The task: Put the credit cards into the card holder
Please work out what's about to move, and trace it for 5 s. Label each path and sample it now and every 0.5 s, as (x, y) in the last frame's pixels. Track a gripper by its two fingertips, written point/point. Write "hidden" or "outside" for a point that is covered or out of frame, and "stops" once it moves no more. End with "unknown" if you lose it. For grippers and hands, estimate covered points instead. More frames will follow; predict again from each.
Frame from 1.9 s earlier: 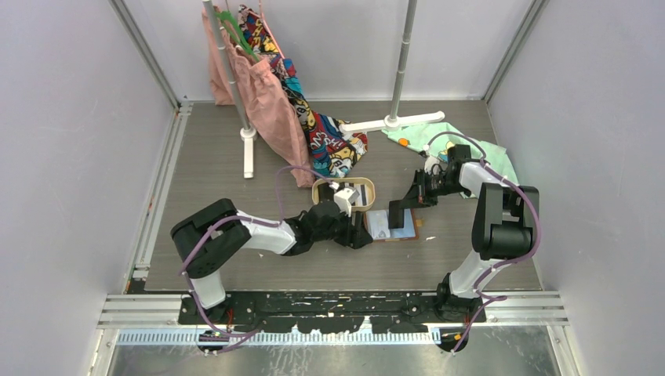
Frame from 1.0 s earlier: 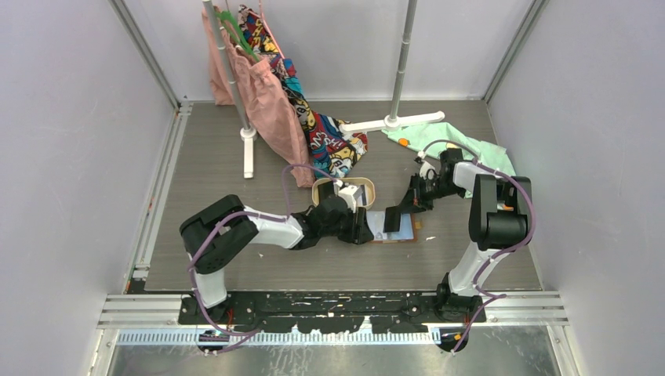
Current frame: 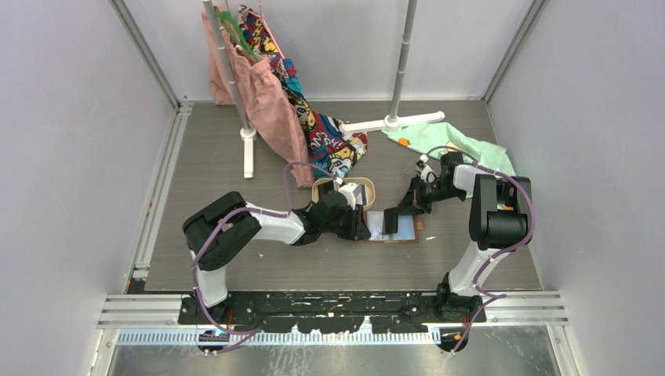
brown leather card holder: (392, 226) (392, 227) (392, 230) (393, 232) (394, 233) (390, 230) (384, 226) (384, 229) (384, 231) (379, 231) (374, 231)
robot's left gripper: (365, 233)/(370, 235) (364, 233)/(370, 234) (364, 234)/(370, 235) (364, 234)/(370, 235) (365, 234)/(370, 236) (365, 235)/(371, 236) (357, 234)/(364, 235) (357, 233)/(363, 234) (356, 233)/(362, 233) (352, 234)/(358, 236) (346, 233)/(353, 235)
robot's right gripper: (393, 213)/(393, 213) (395, 216)/(395, 216) (396, 220)/(396, 220) (396, 221)/(397, 222) (396, 223)/(397, 224) (393, 224)/(393, 224) (382, 218)/(383, 218) (382, 223)/(383, 224) (385, 225)/(386, 226) (384, 224)/(384, 224) (375, 226)/(375, 226)

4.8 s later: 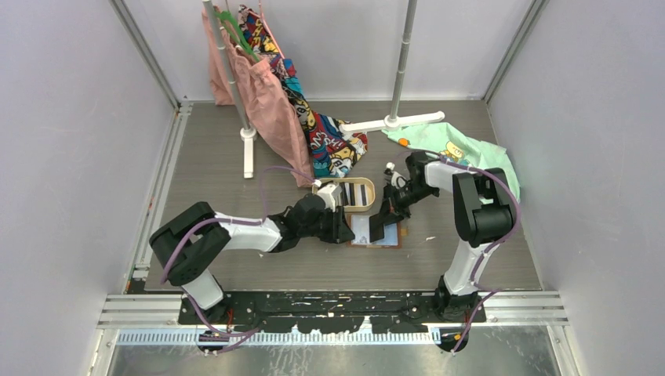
black credit card: (376, 227) (381, 213) (375, 204) (369, 208) (370, 213) (370, 219) (371, 225) (372, 226) (373, 227) (374, 228) (367, 233)
robot's left gripper: (348, 234)/(354, 236) (351, 227)/(359, 230) (366, 218)/(371, 226) (371, 223)/(371, 224) (360, 233)/(361, 234) (361, 236)/(361, 237) (346, 226)/(351, 233) (336, 232)/(345, 236) stops
robot's right gripper: (376, 226)/(376, 226) (381, 214)/(381, 214) (374, 202)/(374, 202) (366, 206)/(368, 203) (373, 217)/(373, 209) (369, 214)/(369, 211) (378, 217)/(378, 217) (389, 215)/(389, 215) (388, 218)/(388, 218) (384, 222)/(384, 222) (375, 230)/(375, 230)

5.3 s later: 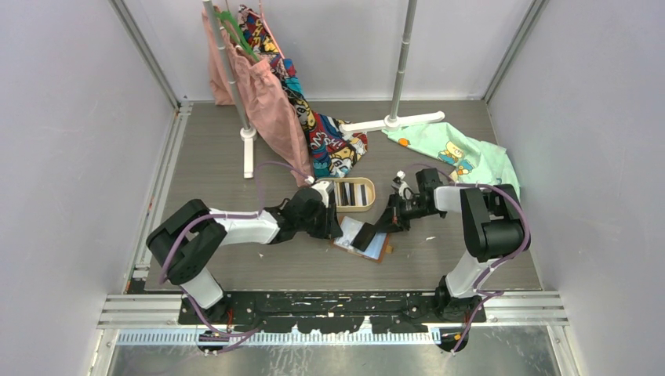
black credit card: (364, 237) (361, 239) (359, 240) (357, 240) (353, 235) (353, 234) hidden hidden hidden (350, 230) (349, 232)
robot's left gripper: (334, 232)/(342, 234) (335, 232)/(343, 234) (335, 232)/(343, 234) (335, 232)/(343, 234) (336, 232)/(344, 233) (339, 233)/(347, 237) (368, 252)/(372, 254) (362, 240)/(370, 245) (359, 236)/(369, 242) (331, 222)/(354, 240) (315, 226)/(331, 232)

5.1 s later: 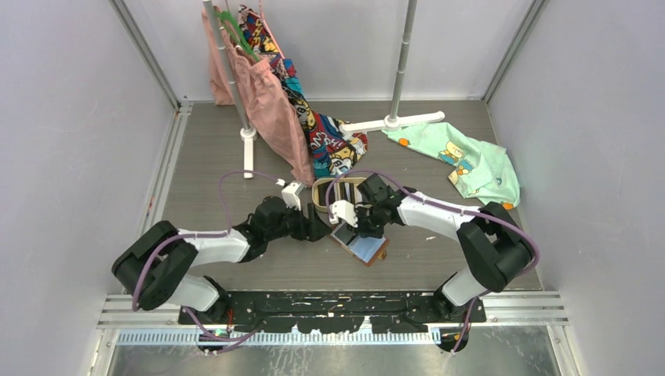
brown leather card holder: (359, 240) (356, 233) (359, 232) (363, 229) (366, 227) (369, 224) (362, 231) (355, 237) hidden hidden (350, 245)
robot's left gripper: (316, 225)/(330, 229) (325, 225)/(338, 224) (331, 223)/(340, 220) (337, 227)/(345, 225) (337, 228)/(346, 225) (342, 228)/(349, 226) (349, 228)/(349, 228) (333, 232)/(333, 233) (337, 243)/(338, 244) (346, 251)/(356, 259) (341, 239)/(348, 245)
robot's right gripper: (363, 235)/(363, 235) (359, 223)/(359, 223) (359, 222)/(359, 222) (359, 225)/(359, 225) (367, 221)/(367, 221) (362, 227)/(362, 227) (362, 227)/(362, 227) (371, 204)/(372, 203) (377, 201)/(378, 200) (381, 200)/(382, 198) (380, 238)/(378, 222)

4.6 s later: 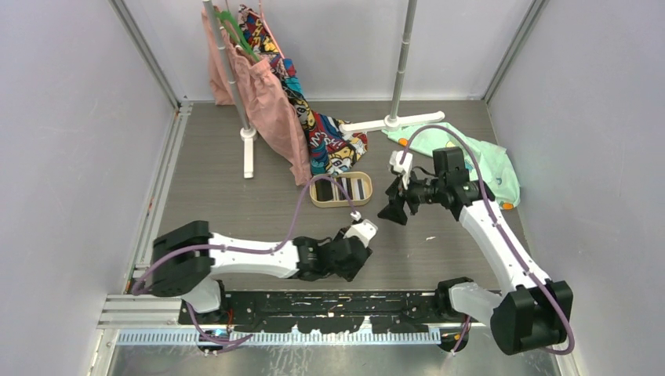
brown leather card holder: hidden (350, 245) (352, 245) (357, 246) (363, 242) (376, 232) (377, 232) (379, 233) (383, 230) stops
robot's left gripper: (346, 254)/(358, 265) (332, 230)/(336, 232) (338, 250)/(341, 253) (341, 251)/(345, 253) (353, 247)/(357, 249) (365, 241)/(368, 243) (370, 229)/(374, 232) (372, 232)/(375, 234) (378, 231)/(381, 233) stops
robot's right gripper: (378, 214)/(385, 194) (377, 244)/(373, 229) (374, 256)/(369, 239) (376, 257)/(371, 246) (379, 240)/(379, 238) (390, 222)/(394, 207) (384, 219)/(396, 213) (392, 224)/(393, 223) (387, 217)/(387, 216) (384, 209)/(389, 205) (382, 215)/(387, 200)

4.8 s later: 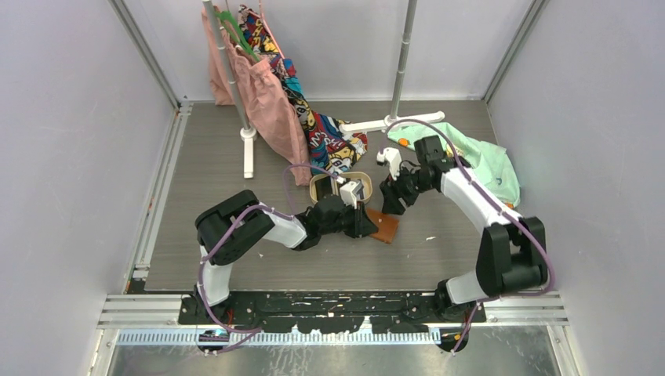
robot's right gripper: (383, 211)/(391, 198) (384, 214)/(387, 204) stops

